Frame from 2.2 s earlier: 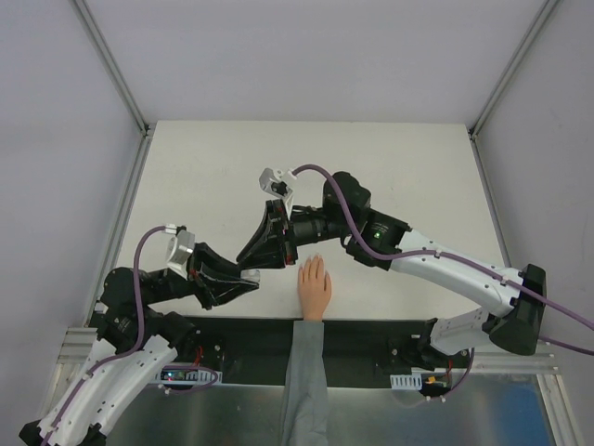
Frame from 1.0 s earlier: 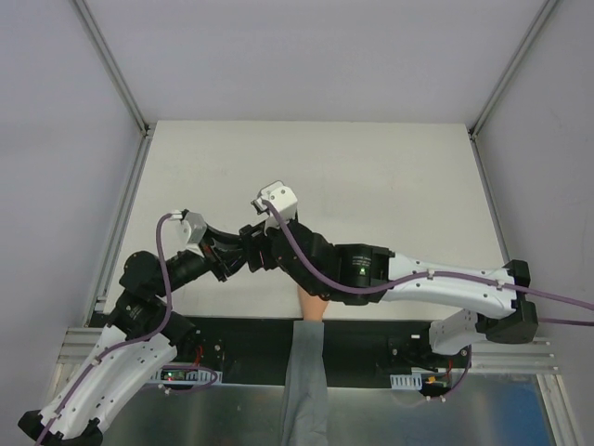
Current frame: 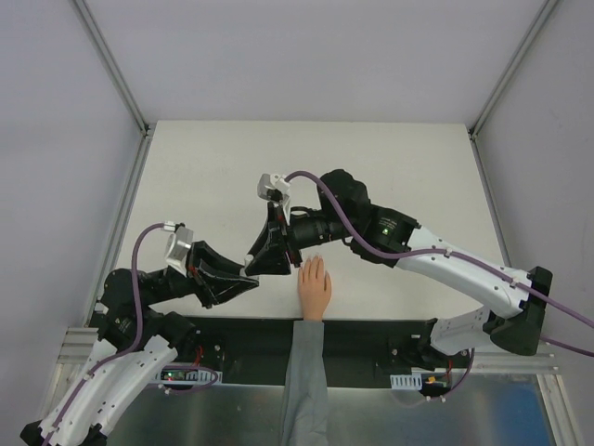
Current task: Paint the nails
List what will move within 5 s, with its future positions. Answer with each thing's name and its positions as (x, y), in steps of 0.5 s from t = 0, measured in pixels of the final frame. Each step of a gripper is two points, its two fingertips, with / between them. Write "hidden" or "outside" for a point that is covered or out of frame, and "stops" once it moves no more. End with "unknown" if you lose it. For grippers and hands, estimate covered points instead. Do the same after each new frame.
nail polish bottle with white cap: (248, 268) (248, 262) (252, 243) (250, 250) (247, 264) (247, 269) (250, 249) (250, 254) (246, 274) (247, 277) (245, 258)
robot's left gripper: (258, 273)/(258, 279) (256, 263)/(257, 269) (258, 241)/(261, 245) (253, 249)/(256, 254) (257, 268)/(257, 274) (256, 274)/(256, 280) (257, 244)/(260, 249) (256, 247)/(258, 253) (255, 279)/(256, 285) (255, 283)/(255, 290) (250, 258)/(253, 264)
robot's right gripper: (246, 271)/(246, 260) (244, 260)/(244, 255) (248, 234)/(253, 232) (243, 251)/(257, 233) (252, 266)/(254, 247) (240, 266)/(240, 263) (247, 239)/(249, 237) (242, 246)/(256, 234) (253, 274)/(257, 248) (237, 282)/(236, 272) (232, 250)/(233, 247)

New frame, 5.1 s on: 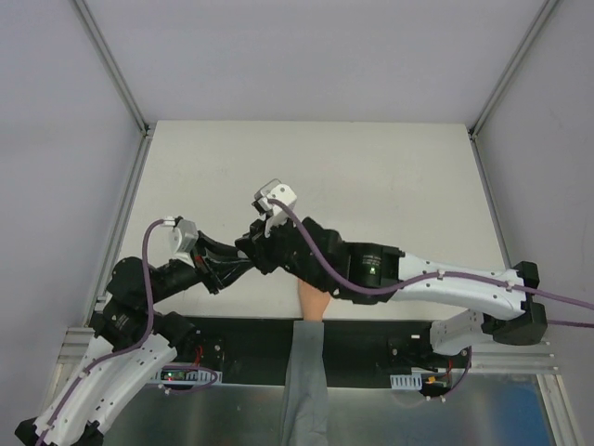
nail polish bottle with white cap: (245, 253) (246, 254) (247, 272) (246, 276) (251, 241) (256, 245) (249, 276) (251, 289) (257, 252) (258, 248) (254, 268)
robot's left gripper: (252, 248)/(254, 253) (253, 252)/(256, 257) (257, 279)/(258, 286) (254, 280)/(254, 286) (257, 235)/(260, 239) (259, 242)/(262, 246) (260, 279)/(260, 285) (258, 289)/(258, 296) (256, 245)/(259, 250) (261, 236)/(264, 240) (263, 269)/(264, 275)
robot's right gripper: (239, 240)/(242, 238) (232, 250)/(247, 235) (245, 282)/(244, 267) (240, 274)/(240, 269) (248, 229)/(253, 226) (248, 236)/(256, 231) (255, 281)/(258, 257) (243, 284)/(243, 280) (245, 244)/(247, 241) (251, 231)/(258, 226) (262, 260)/(270, 238)

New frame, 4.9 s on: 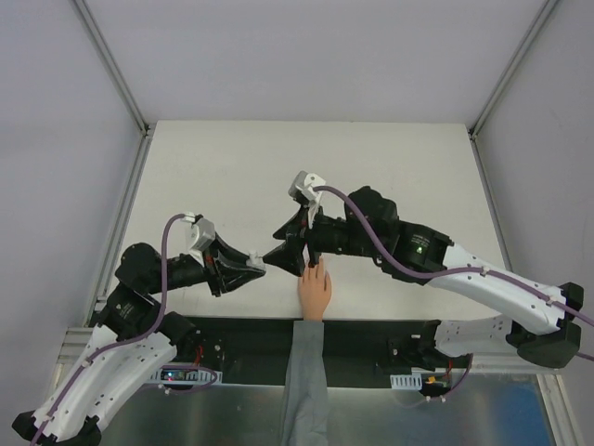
nail polish bottle with white cap: (255, 262) (252, 278) (253, 270) (258, 242) (256, 254) (254, 277) (254, 286) (251, 251) (256, 257) (255, 275) (255, 285)
robot's left gripper: (262, 264)/(264, 269) (260, 284)/(259, 291) (259, 269)/(260, 275) (267, 236)/(270, 240) (263, 259)/(265, 264) (264, 281)/(264, 288) (261, 285)/(261, 292) (255, 244)/(258, 249) (256, 249)/(259, 254) (262, 285)/(262, 291) (261, 291)/(261, 298)
robot's right gripper: (263, 258)/(273, 237) (246, 278)/(245, 265) (243, 263)/(243, 261) (258, 226)/(261, 225) (250, 248)/(270, 227) (248, 283)/(249, 264) (243, 279)/(243, 275) (246, 237)/(250, 234) (245, 246)/(260, 233) (253, 288)/(255, 261) (248, 289)/(248, 282)

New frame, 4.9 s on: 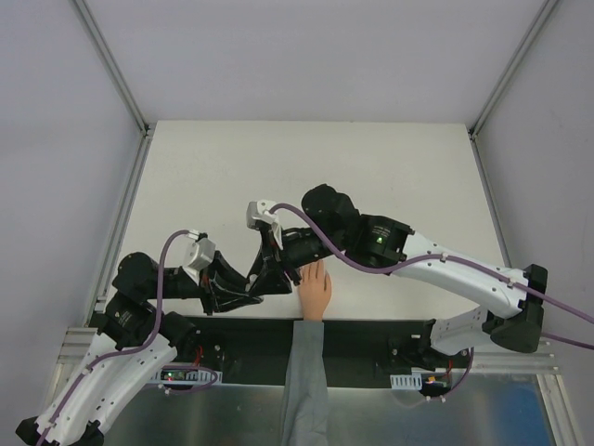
nail polish bottle with white cap: (254, 288) (256, 271) (260, 244) (261, 269) (258, 287) (257, 281) (258, 261) (258, 256) (253, 280) (253, 285) (255, 255)
robot's left gripper: (261, 291)/(261, 297) (260, 270)/(261, 276) (264, 241)/(267, 245) (266, 272)/(267, 277) (263, 290)/(263, 296) (263, 285)/(263, 291) (262, 250)/(265, 255) (260, 256)/(263, 261) (260, 284)/(261, 290) (260, 284)/(260, 290) (259, 252)/(262, 257)
robot's right gripper: (249, 293)/(248, 279) (249, 268)/(249, 265) (261, 233)/(265, 231) (256, 258)/(272, 237) (253, 286)/(252, 271) (249, 279)/(248, 275) (254, 243)/(258, 240) (245, 253)/(259, 240) (250, 285)/(250, 267) (243, 280)/(243, 275) (247, 242)/(252, 239)

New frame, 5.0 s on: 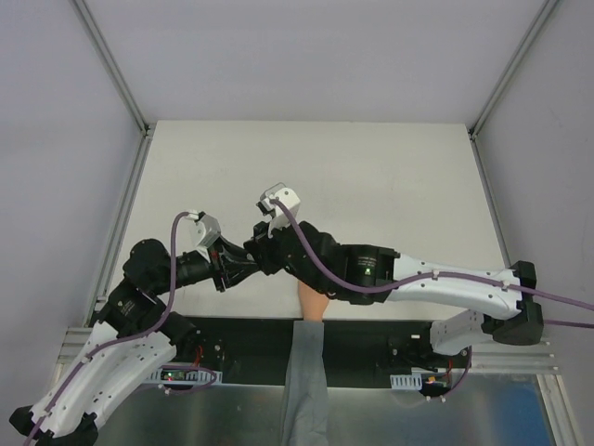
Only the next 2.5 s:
robot's left gripper: (259, 253)/(261, 258) (261, 258)/(264, 264) (249, 249)/(263, 281) (243, 249)/(258, 280) stops
robot's right gripper: (245, 244)/(250, 241) (250, 247)/(255, 243) (316, 214)/(321, 213) (392, 223)/(396, 225) (393, 227)/(397, 228) (391, 221)/(405, 225)

